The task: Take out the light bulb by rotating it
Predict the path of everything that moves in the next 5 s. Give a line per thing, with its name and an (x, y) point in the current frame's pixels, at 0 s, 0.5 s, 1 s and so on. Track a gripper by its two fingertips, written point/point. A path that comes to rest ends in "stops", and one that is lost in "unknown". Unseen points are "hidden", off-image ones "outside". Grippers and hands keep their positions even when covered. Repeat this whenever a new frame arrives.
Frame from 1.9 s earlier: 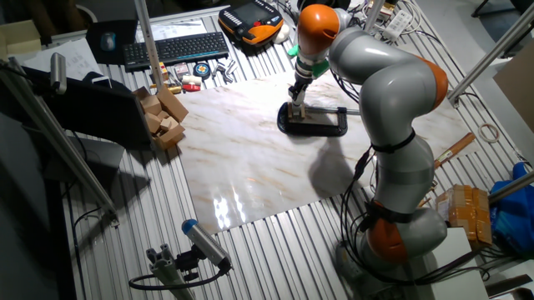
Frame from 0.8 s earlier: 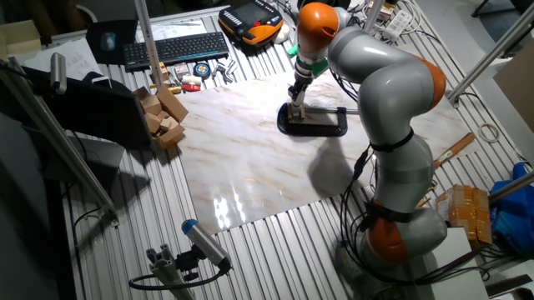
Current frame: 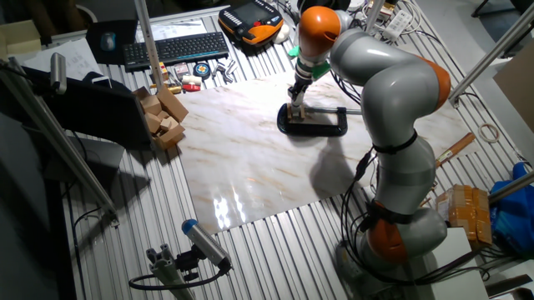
gripper: (293, 99)/(301, 93) (293, 98)/(301, 92) (292, 93)/(303, 87) (293, 90)/(302, 87) (297, 89)/(298, 89) stops

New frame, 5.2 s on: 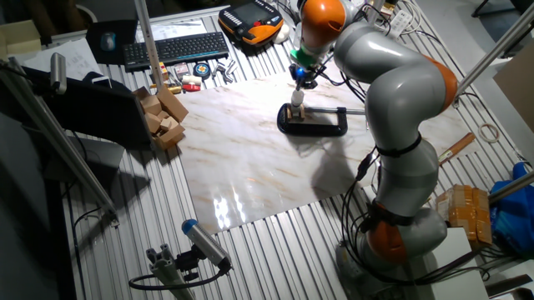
gripper: (298, 89)/(298, 89) (297, 88)/(299, 90) (296, 86)/(299, 92) (296, 84)/(300, 94) (298, 84)/(299, 94) (299, 81)/(298, 95) (300, 82)/(297, 96) (301, 84)/(295, 96) (303, 87)/(294, 98) stops

